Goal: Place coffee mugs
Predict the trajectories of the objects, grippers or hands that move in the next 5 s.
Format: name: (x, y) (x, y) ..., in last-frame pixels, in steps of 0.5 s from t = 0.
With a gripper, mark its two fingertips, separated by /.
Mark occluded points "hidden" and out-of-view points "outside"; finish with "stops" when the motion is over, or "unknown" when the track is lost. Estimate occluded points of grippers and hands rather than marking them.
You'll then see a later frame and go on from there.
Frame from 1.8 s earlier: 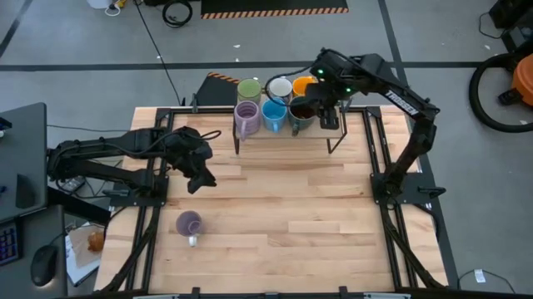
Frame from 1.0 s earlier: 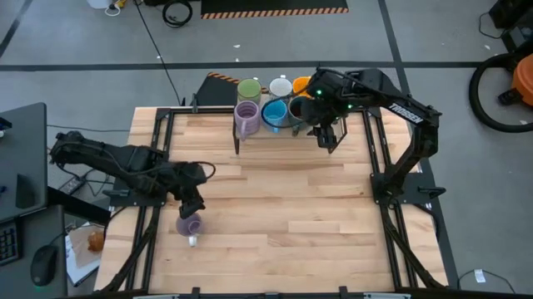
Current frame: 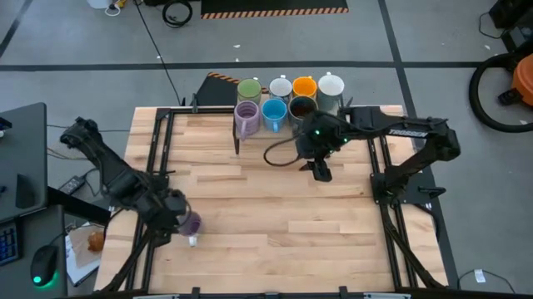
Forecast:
purple mug with white handle: (190, 227) (190, 227) (190, 227) (190, 227) (190, 227) (190, 227) (190, 227) (190, 227) (189, 226) (202, 224) (229, 211)
robot's left gripper: (180, 225)/(180, 231) (179, 230)/(179, 237) (177, 239)/(177, 246) (158, 251)/(157, 258) (176, 239)/(175, 246) (186, 232)/(185, 240) (190, 230)/(188, 238) (187, 234)/(185, 241) (185, 234)/(184, 241) (195, 236)/(195, 236) (224, 220)/(224, 220)
robot's right gripper: (299, 170)/(297, 159) (304, 183)/(302, 172) (305, 184)/(302, 173) (305, 185)/(303, 174) (305, 185)/(302, 173) (303, 182)/(301, 171) (303, 181)/(301, 170) (303, 181)/(301, 170) (303, 181)/(301, 170) (303, 181)/(301, 170) (313, 183)/(312, 172)

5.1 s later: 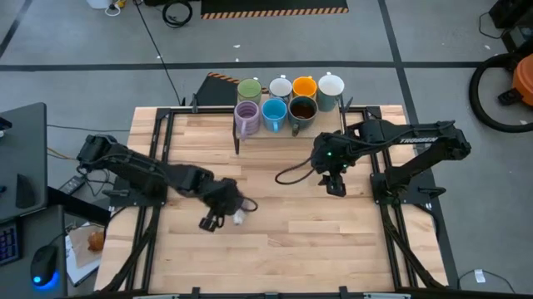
purple mug with white handle: (236, 206) (267, 196) (275, 197) (277, 198) (277, 198) (277, 198) (277, 198) (277, 198) (277, 198) (277, 198) hidden
robot's left gripper: (229, 215)/(229, 216) (261, 204)/(260, 204) (269, 204)/(269, 204) (276, 201)/(274, 206) (275, 200)/(273, 206) (265, 226)/(265, 230) (234, 233)/(234, 234) (223, 220)/(223, 221) (222, 218)/(222, 219) (223, 217)/(222, 218) (220, 213)/(220, 214)
robot's right gripper: (318, 185)/(317, 175) (329, 184)/(329, 173) (332, 192)/(331, 181) (333, 193)/(332, 182) (334, 196)/(333, 185) (318, 212)/(314, 201) (289, 218)/(287, 206) (274, 211)/(275, 199) (273, 206)/(274, 194) (273, 207)/(275, 196) (267, 201)/(271, 190)

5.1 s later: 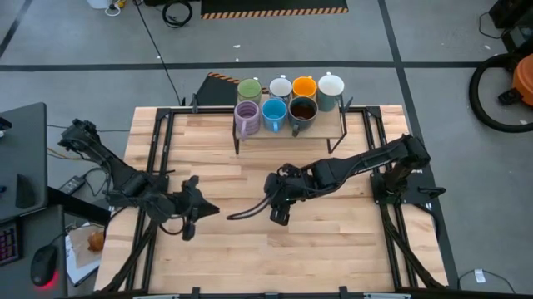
robot's left gripper: (220, 211)/(220, 212) (223, 206)/(223, 207) (217, 206)/(217, 207) (209, 199)/(209, 200) (207, 198)/(207, 199) (207, 198)/(207, 199) (209, 191)/(209, 192) (211, 189)/(211, 190) (211, 188)/(211, 189) (211, 187)/(211, 188) (209, 169)/(209, 172)
robot's right gripper: (268, 203)/(271, 192) (266, 209)/(270, 198) (269, 210)/(272, 200) (277, 207)/(278, 203) (290, 212)/(289, 209) (305, 196)/(305, 195) (329, 170)/(329, 168) (328, 141)/(328, 140) (331, 128)/(331, 126) (330, 127)/(331, 124) (329, 128)/(331, 121)

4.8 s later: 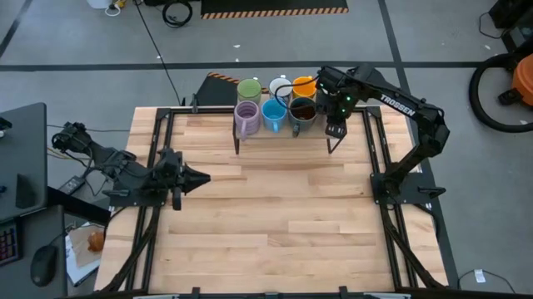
robot's left gripper: (211, 177)/(211, 179) (207, 163)/(207, 166) (204, 160)/(204, 164) (199, 154)/(199, 157) (195, 150)/(195, 152) (201, 153)/(201, 154) (198, 147)/(198, 147) (193, 142)/(193, 142) stops
robot's right gripper: (330, 127)/(331, 123) (329, 128)/(332, 120) (331, 121)/(335, 113) (323, 116)/(327, 108) (318, 131)/(322, 124) (323, 140)/(325, 135) (332, 140)/(333, 137) (332, 140)/(333, 136) (328, 146)/(332, 138) stops

